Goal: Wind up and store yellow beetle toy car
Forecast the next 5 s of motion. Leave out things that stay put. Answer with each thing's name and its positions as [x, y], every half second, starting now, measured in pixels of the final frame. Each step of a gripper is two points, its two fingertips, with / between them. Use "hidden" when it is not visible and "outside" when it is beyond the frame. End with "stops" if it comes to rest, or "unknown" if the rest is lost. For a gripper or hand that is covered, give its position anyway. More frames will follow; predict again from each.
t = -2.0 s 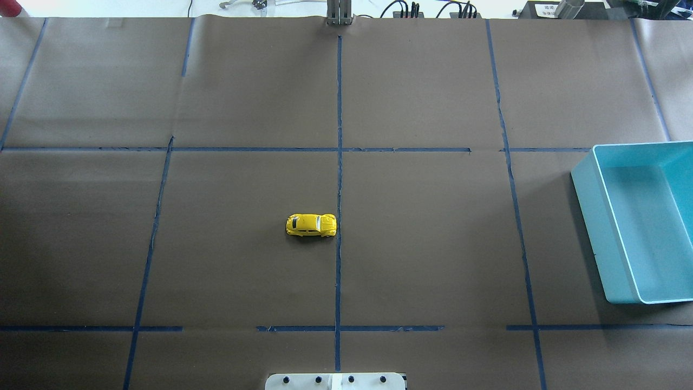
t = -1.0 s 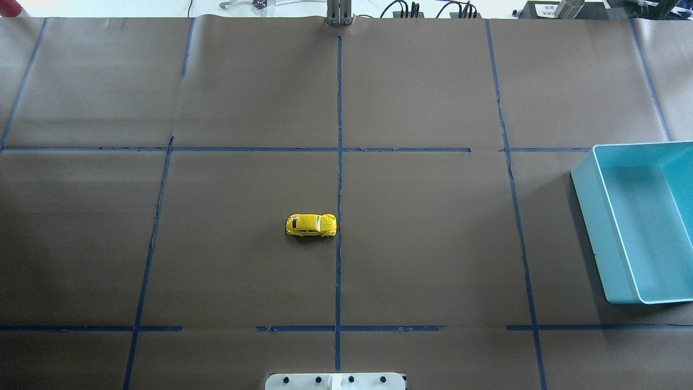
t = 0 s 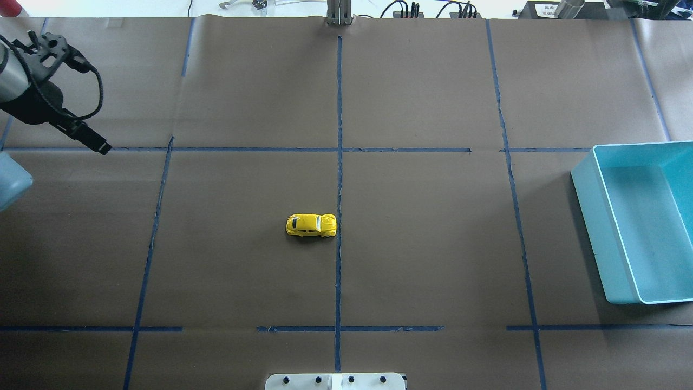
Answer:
robot's left gripper: [79, 128]/[109, 151] [170, 137]/[193, 168] [254, 149]/[273, 183] [319, 140]/[337, 175] [344, 156]/[353, 194] [339, 181]/[339, 220] [330, 192]/[324, 230] [330, 200]/[321, 238] [330, 207]/[320, 245] stops

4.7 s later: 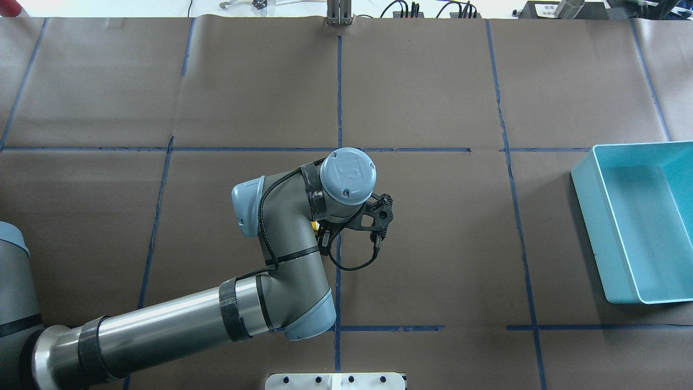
yellow beetle toy car: [311, 225] [312, 225] [314, 225] [317, 224] [325, 220] [332, 216] [335, 215] [336, 215] [339, 215] [338, 213] [333, 213]
robot's left gripper: [332, 208]/[322, 243] [325, 206]/[316, 242] [323, 209]/[316, 239] [325, 211]/[320, 232] [335, 203]/[331, 225] [345, 202]/[341, 224] stops

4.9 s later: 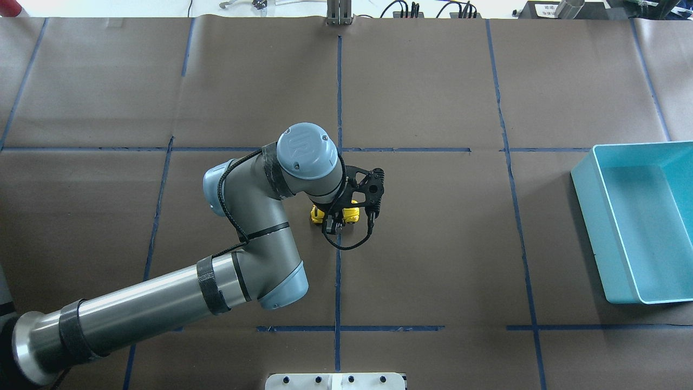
yellow beetle toy car: [335, 213] [328, 212] [313, 209] [305, 208] [297, 207] [302, 207] [361, 207] [452, 207] [546, 206] [555, 206] [557, 206]
robot's left gripper: [345, 203]/[341, 224] [339, 203]/[335, 223] [324, 200]/[320, 220] [315, 199]/[311, 219] [309, 198]/[304, 218] [304, 197]/[299, 218] [302, 185]/[294, 221] [301, 182]/[293, 218] [278, 157]/[272, 195] [219, 117]/[217, 156] [154, 89]/[158, 127]

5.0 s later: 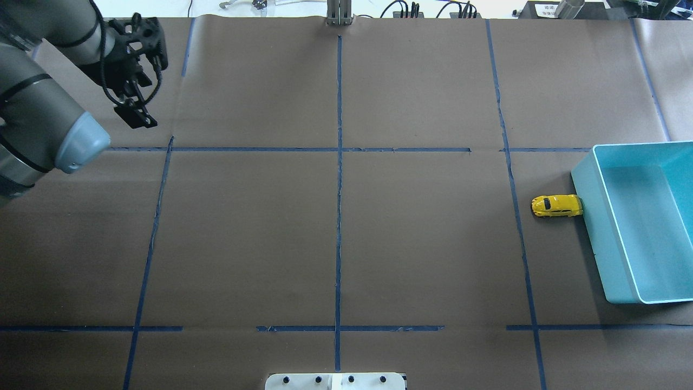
robot's left gripper: [150, 88]/[155, 125] [71, 69]/[82, 105] [31, 76]/[46, 106] outside outside outside outside outside outside stops
robot's right gripper: outside outside outside outside [662, 169]/[672, 133] [600, 185]/[598, 144] [569, 205]/[562, 166] [557, 219]/[547, 181] [560, 224]/[549, 187] [559, 224]/[548, 189] [553, 215]/[547, 199]

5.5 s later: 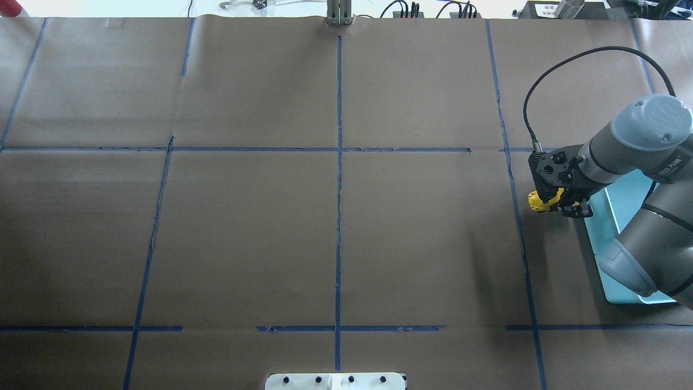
yellow beetle toy car: [554, 200] [606, 200] [666, 214] [662, 218] [656, 221] [649, 226] [646, 227] stops
robot's right gripper: [552, 210]/[546, 193] [598, 211]/[592, 191] [666, 224]/[657, 204] [666, 225]/[657, 208] [657, 228]/[650, 211] [649, 234]/[641, 217] [646, 235]/[638, 218] [647, 240]/[635, 214] [683, 244]/[667, 202] outside outside

